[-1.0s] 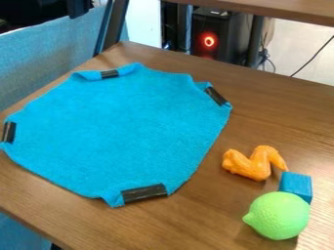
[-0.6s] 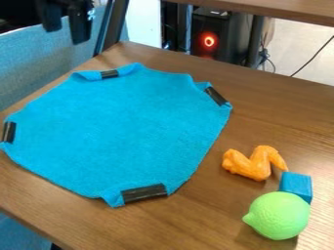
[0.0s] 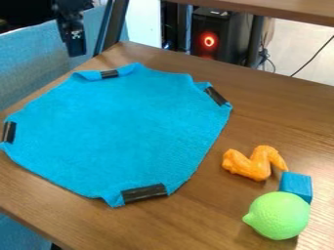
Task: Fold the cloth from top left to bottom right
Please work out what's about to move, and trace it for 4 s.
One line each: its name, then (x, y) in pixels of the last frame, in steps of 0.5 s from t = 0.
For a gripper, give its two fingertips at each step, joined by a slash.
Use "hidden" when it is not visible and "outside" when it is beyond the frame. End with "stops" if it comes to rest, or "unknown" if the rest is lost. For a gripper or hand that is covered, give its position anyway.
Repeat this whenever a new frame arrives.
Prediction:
blue cloth with black taped corners: (115, 130) (115, 130) (115, 130) (115, 130) (114, 128) (114, 124) (114, 129) (115, 136) (116, 142)
black robot gripper: (77, 55)/(65, 41) (100, 70)/(87, 53) (113, 77)/(98, 58) (115, 78)/(103, 67) (113, 77)/(108, 74) (114, 61)/(109, 59) (120, 80)/(114, 78) (113, 107)/(108, 104) (106, 135)/(102, 130)

